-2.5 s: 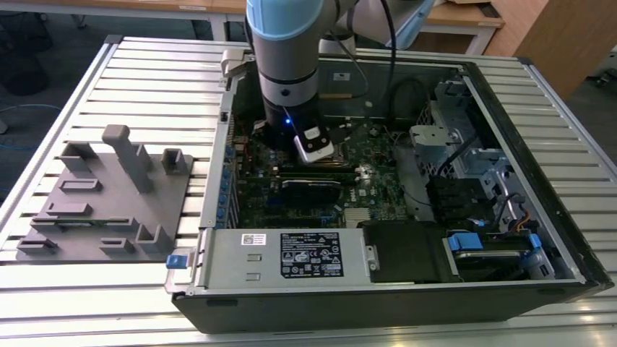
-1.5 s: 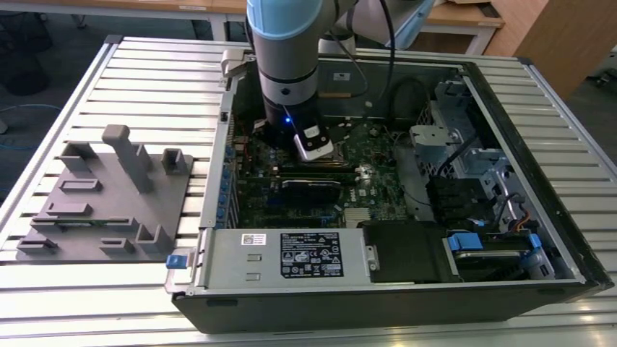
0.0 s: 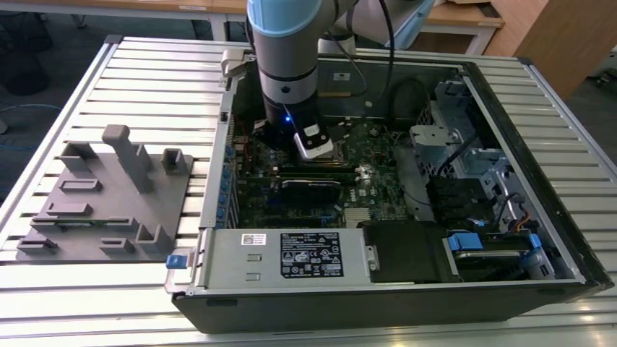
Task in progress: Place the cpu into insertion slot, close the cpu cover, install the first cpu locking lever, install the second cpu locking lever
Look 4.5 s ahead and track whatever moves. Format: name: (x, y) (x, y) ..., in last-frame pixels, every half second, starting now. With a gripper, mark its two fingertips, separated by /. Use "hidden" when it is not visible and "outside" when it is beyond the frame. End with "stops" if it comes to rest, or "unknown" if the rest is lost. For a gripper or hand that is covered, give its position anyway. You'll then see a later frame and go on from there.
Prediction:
gripper: (296, 161)/(296, 161) (296, 160)/(296, 160) (297, 161)/(297, 161) (297, 160)/(297, 160) (297, 156)/(297, 156) (298, 153)/(298, 153) (303, 151)/(303, 151) (308, 150)/(308, 150) (314, 150)/(314, 150) (318, 149)/(318, 149)

